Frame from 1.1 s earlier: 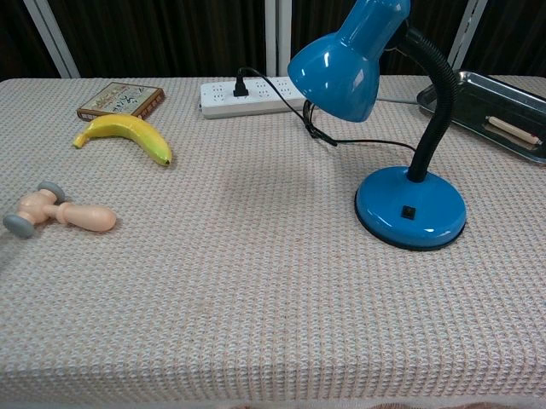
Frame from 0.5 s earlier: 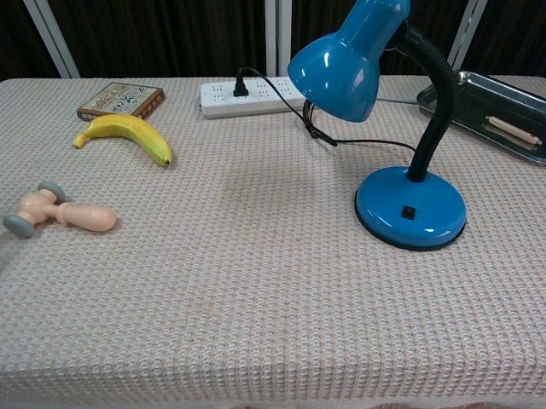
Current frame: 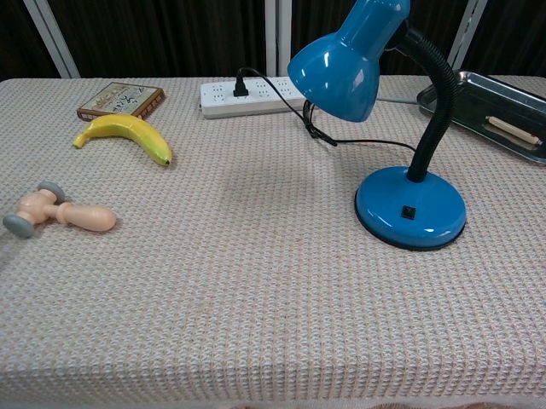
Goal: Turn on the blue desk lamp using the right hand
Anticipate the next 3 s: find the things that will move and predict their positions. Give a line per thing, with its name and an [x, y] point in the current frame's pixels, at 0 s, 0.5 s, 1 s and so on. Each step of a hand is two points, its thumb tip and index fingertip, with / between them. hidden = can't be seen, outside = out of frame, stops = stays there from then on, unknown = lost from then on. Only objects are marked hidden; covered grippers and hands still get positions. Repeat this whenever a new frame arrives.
right robot hand: outside outside [503, 287]/[433, 185] [445, 272]/[389, 206] [458, 268]/[404, 211] [462, 273]/[404, 212] [462, 281]/[404, 215]

